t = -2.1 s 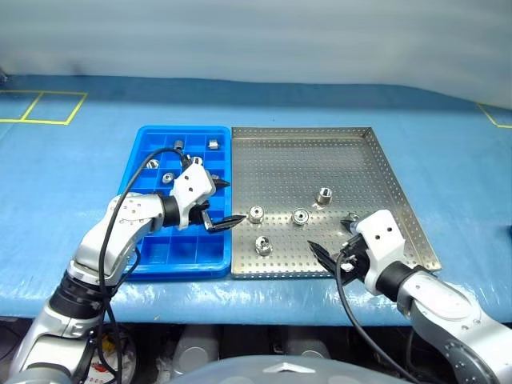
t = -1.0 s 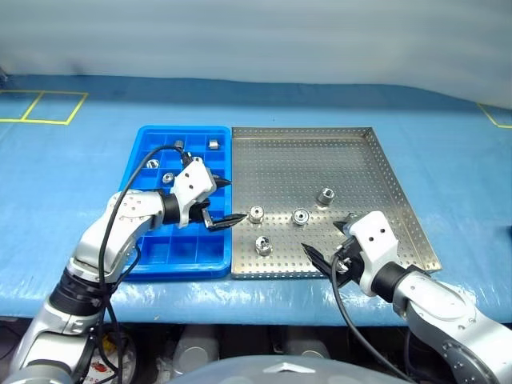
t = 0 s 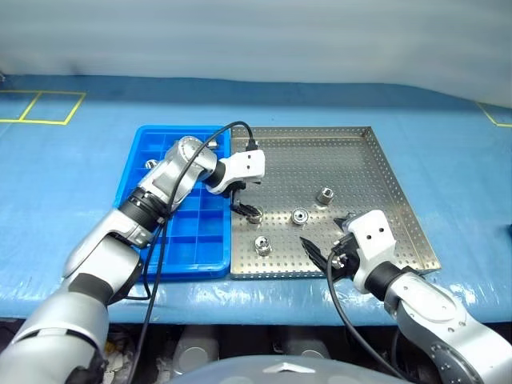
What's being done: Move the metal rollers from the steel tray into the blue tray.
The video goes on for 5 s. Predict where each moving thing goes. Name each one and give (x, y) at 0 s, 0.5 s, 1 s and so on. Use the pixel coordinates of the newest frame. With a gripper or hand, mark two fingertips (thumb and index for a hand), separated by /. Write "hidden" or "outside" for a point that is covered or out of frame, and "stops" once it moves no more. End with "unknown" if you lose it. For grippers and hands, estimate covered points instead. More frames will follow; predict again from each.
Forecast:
metal roller: (255, 214) (254, 213) (253, 208) (253, 179) (205, 147) (157, 171) (154, 188) (158, 193) hidden (130, 204) (130, 204)
metal roller: (263, 246) (262, 246) (259, 246) (261, 246) (268, 246) (274, 247) (274, 246) (271, 246) (261, 246) (258, 246) (257, 246)
metal roller: (300, 217) (298, 216) (295, 215) (297, 216) (303, 218) hidden hidden (310, 219) (298, 216) (293, 214) (293, 214)
metal roller: (325, 196) (323, 196) (320, 194) (321, 194) hidden (342, 203) (340, 201) (336, 200) (323, 195) (318, 193) (318, 193)
metal roller: (352, 222) (350, 220) (347, 218) (350, 219) (360, 224) (368, 231) (367, 230) (364, 228) (351, 221) (345, 217) (345, 217)
left gripper: (260, 183)/(261, 214) (262, 199)/(254, 225) (260, 203)/(256, 221) (258, 171)/(263, 186) (206, 134)/(221, 143) (151, 164)/(170, 163) (153, 172)/(173, 176) (192, 144)/(219, 168) (259, 186)/(258, 224) (267, 216)/(250, 248) (264, 235)/(247, 258)
right gripper: (300, 237)/(333, 219) (301, 235)/(336, 219) (301, 233)/(336, 217) (291, 223)/(325, 203) (260, 213)/(290, 190) (245, 224)/(271, 198) (252, 229)/(281, 206) (281, 226)/(313, 207) (305, 240)/(341, 225) (302, 243)/(339, 228) (302, 243)/(338, 229)

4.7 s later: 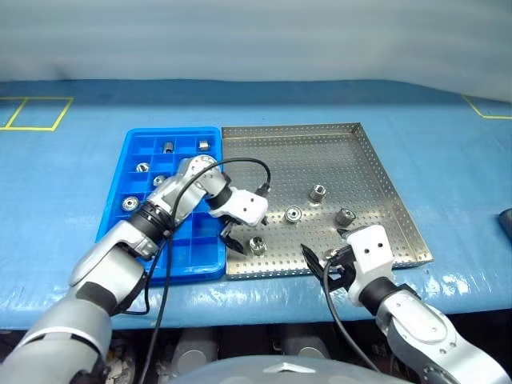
metal roller: (130, 204) (130, 204) hidden hidden (166, 186) (163, 187) (152, 192) (140, 197) (137, 198) stops
metal roller: (258, 246) (257, 246) (241, 203) (214, 177) (175, 198) (182, 210) hidden hidden hidden hidden (160, 222)
metal roller: (293, 214) (293, 214) (296, 215) (304, 217) (324, 222) (322, 222) (312, 219) (303, 217) (301, 217) (301, 218) (303, 196)
metal roller: (318, 193) (318, 193) (321, 194) (330, 197) (351, 206) (349, 206) (339, 201) (329, 196) (325, 195) stops
metal roller: (345, 217) (345, 217) (349, 219) (357, 224) (378, 235) (376, 234) (366, 228) (355, 222) (354, 221) stops
metal roller: (334, 258) (334, 258) hidden hidden hidden hidden hidden (344, 263) stops
left gripper: (266, 224)/(245, 254) (263, 242)/(249, 262) (245, 197)/(245, 213) (213, 169)/(227, 180) (164, 193)/(188, 199) (172, 202)/(194, 208) (225, 186)/(246, 203) (278, 169)/(298, 198) (291, 187)/(305, 212) (298, 202)/(307, 222) (303, 187)/(313, 204)
right gripper: (301, 244)/(337, 229) (302, 242)/(339, 229) (282, 234)/(314, 215) (257, 231)/(284, 204) (235, 242)/(255, 207) (239, 239)/(262, 209) (273, 240)/(302, 217) (307, 240)/(342, 225) (309, 238)/(345, 224) (307, 236)/(344, 223) (300, 230)/(337, 215)

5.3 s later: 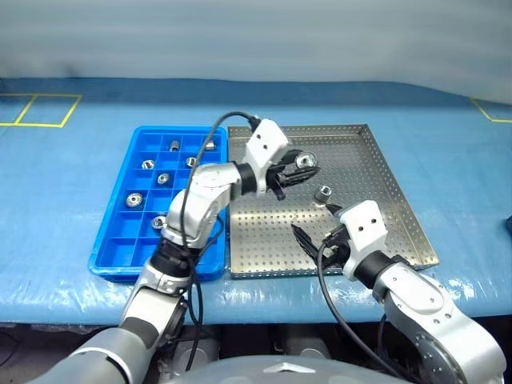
metal roller: (134, 199) (154, 191) (178, 182) (194, 178) (175, 183) (150, 192) (133, 197) (139, 195) (145, 193) hidden hidden
metal roller: (159, 222) hidden (197, 208) (210, 205) (194, 210) (172, 218) (158, 223) hidden hidden hidden hidden
metal roller: (306, 162) (232, 178) (160, 206) (163, 214) (151, 226) (133, 240) (121, 249) (126, 245) (131, 241) (138, 237) hidden
metal roller: (323, 194) (342, 202) (365, 212) (383, 223) (366, 214) (341, 201) (323, 191) (302, 177) (282, 163) (257, 159) (253, 172)
metal roller: hidden hidden (391, 244) (408, 258) hidden hidden hidden hidden hidden (374, 231) (390, 245)
left gripper: (303, 151)/(320, 168) (225, 170)/(246, 182) (149, 201)/(173, 206) (151, 210)/(175, 214) (185, 195)/(212, 207) (224, 178)/(253, 197) (251, 176)/(279, 201) (234, 173)/(265, 196) (217, 170)/(250, 192) (197, 167)/(232, 186) (191, 169)/(227, 187)
right gripper: (291, 224)/(326, 205) (257, 227)/(282, 200) (222, 234)/(239, 198) (220, 237)/(238, 202) (251, 220)/(281, 196) (290, 198)/(333, 190) (312, 176)/(358, 178) (292, 168)/(328, 167) (273, 159)/(297, 156) (249, 160)/(267, 152) (244, 172)/(264, 164)

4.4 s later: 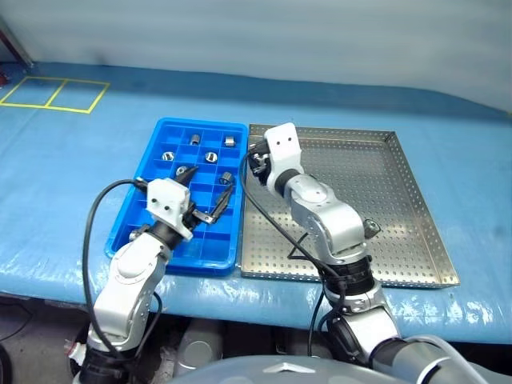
metal roller: hidden hidden hidden (203, 174) (170, 186) (137, 198) (135, 198) (135, 198) (141, 195) (158, 189) (159, 188)
metal roller: hidden hidden hidden (218, 203) (189, 213) (160, 223) (158, 224) (158, 224) (163, 222) (178, 214) (179, 214)
metal roller: (138, 237) hidden hidden hidden hidden (122, 249) (122, 249) (122, 249) (127, 245) (142, 234) hidden
metal roller: (258, 157) (254, 169) (251, 182) (242, 192) (215, 197) (187, 203) (186, 202) (186, 202) hidden (205, 197) (206, 196)
metal roller: (370, 229) (387, 242) (404, 255) (417, 266) (386, 243) (356, 220) (353, 220) (347, 215) (304, 183) (254, 179) (243, 189)
metal roller: hidden hidden hidden (393, 303) (368, 283) (342, 262) (341, 261) (341, 261) (343, 263) hidden hidden
left gripper: (198, 166)/(233, 186) (192, 169)/(228, 187) (187, 172)/(224, 188) (186, 172)/(222, 188) (220, 178)/(253, 200) (255, 184)/(283, 212) (258, 189)/(286, 216) (258, 189)/(286, 216) (226, 177)/(259, 197) (182, 181)/(217, 198) (185, 183)/(219, 201)
right gripper: (250, 158)/(267, 150) (245, 170)/(264, 162) (240, 182)/(261, 174) (234, 178)/(266, 166) (283, 187)/(321, 183) (332, 196)/(376, 200) (341, 210)/(376, 214) (335, 217)/(357, 213) (295, 188)/(314, 181) (248, 190)/(264, 174) (238, 199)/(254, 185)

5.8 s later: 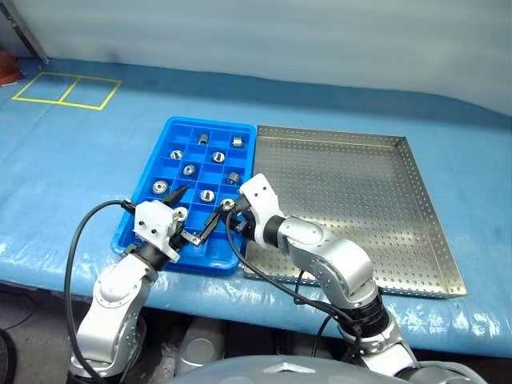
metal roller: (161, 187) (161, 187) (142, 195) (127, 202) (126, 203) (126, 203) (126, 203) (127, 203) (129, 202) stops
metal roller: (181, 214) (181, 214) (164, 221) (152, 227) (152, 228) (151, 228) (151, 228) (152, 227) (154, 226) stops
metal roller: hidden hidden (128, 243) (116, 254) (115, 254) (114, 254) (114, 254) (115, 254) (118, 252) stops
metal roller: (208, 196) (208, 196) hidden (179, 205) (178, 205) (178, 205) (178, 205) (178, 205) (180, 204) stops
metal roller: (227, 206) hidden (214, 225) hidden hidden hidden hidden hidden hidden hidden hidden
metal roller: hidden hidden (344, 264) (337, 254) (336, 251) (334, 247) (300, 206) stops
left gripper: (189, 186)/(222, 206) (192, 183)/(226, 205) (223, 177)/(252, 203) (240, 183)/(266, 212) (243, 185)/(268, 214) (246, 186)/(270, 216) (245, 186)/(270, 215) (245, 185)/(270, 214) (244, 184)/(269, 214) stops
right gripper: (222, 215)/(238, 201) (218, 219)/(239, 199) (267, 201)/(301, 190) (309, 232)/(349, 230) (312, 238)/(352, 237) (315, 243)/(354, 243) (315, 242)/(353, 242) (308, 227)/(346, 226) (298, 201)/(332, 200) (286, 191)/(321, 191) (290, 202)/(313, 199)
human hand: outside outside (490, 238)/(478, 231) (346, 242)/(326, 234) (341, 242)/(322, 237) (336, 242)/(317, 240) (303, 208)/(295, 197) (397, 212)/(397, 203) outside outside outside

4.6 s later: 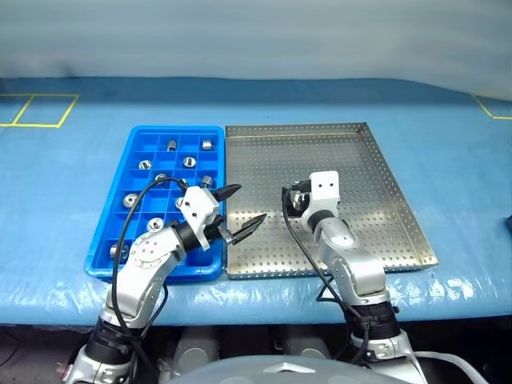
metal roller: (130, 201) (133, 200) (142, 195) (165, 186) (175, 182) (182, 180) stops
metal roller: (155, 226) (157, 225) hidden (184, 213) (192, 210) (199, 207) (199, 207) (199, 207) (199, 207) (198, 208) (196, 203)
metal roller: (119, 251) (121, 250) (128, 243) hidden hidden (164, 222) stops
metal roller: (182, 203) (184, 203) hidden (212, 195) (220, 194) (227, 193) (227, 193) (226, 193) (194, 197) (193, 202) (190, 195)
metal roller: hidden hidden (214, 225) (231, 221) hidden hidden hidden hidden hidden hidden hidden
metal roller: (300, 202) (302, 202) (273, 173) (220, 194) (215, 219) (211, 236) (210, 232) stops
left gripper: (242, 186)/(267, 214) (241, 185)/(267, 212) (214, 182)/(242, 206) (166, 188)/(202, 206) (167, 187)/(204, 205) (169, 186)/(206, 204) (174, 187)/(210, 206) (175, 185)/(211, 205) (178, 187)/(214, 206) stops
right gripper: (283, 190)/(318, 190) (291, 206)/(311, 201) (262, 178)/(282, 170) (213, 205)/(230, 189) (206, 226)/(225, 211) (197, 245)/(222, 222) (202, 241)/(226, 215) stops
human hand: outside outside outside outside outside outside (284, 174)/(281, 166) (230, 198)/(226, 184) (198, 206)/(193, 190) (198, 210)/(191, 193) (194, 203)/(189, 187)

